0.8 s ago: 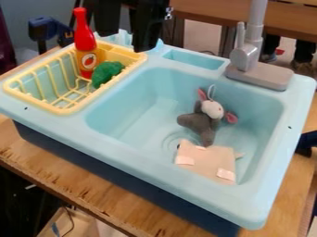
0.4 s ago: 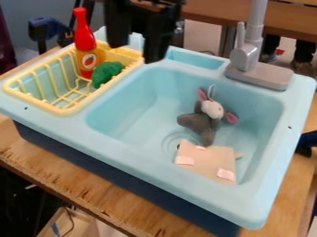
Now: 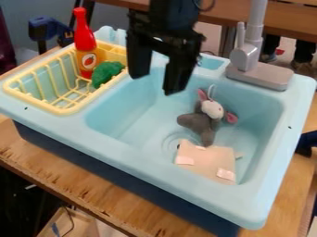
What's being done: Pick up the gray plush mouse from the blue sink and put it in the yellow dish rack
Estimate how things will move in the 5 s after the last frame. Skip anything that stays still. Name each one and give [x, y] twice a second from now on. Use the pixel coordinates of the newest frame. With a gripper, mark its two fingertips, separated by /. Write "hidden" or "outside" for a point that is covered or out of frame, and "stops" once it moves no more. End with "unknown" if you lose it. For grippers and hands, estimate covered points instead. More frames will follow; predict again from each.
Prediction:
gray plush mouse: [206, 119] [206, 119] [206, 119] [207, 120] [208, 123] [158, 94] [109, 65] [60, 36] [56, 49] [64, 71] [68, 87]
black robot gripper: [139, 76]/[174, 93] [159, 92]/[193, 108] [179, 108]/[212, 124] [189, 115]/[221, 129] [193, 121]/[220, 134] [142, 93]/[172, 103] [91, 65]/[124, 73] [40, 38]/[75, 42] [38, 50]/[71, 53] [47, 72]/[78, 74] [54, 83]/[85, 84]

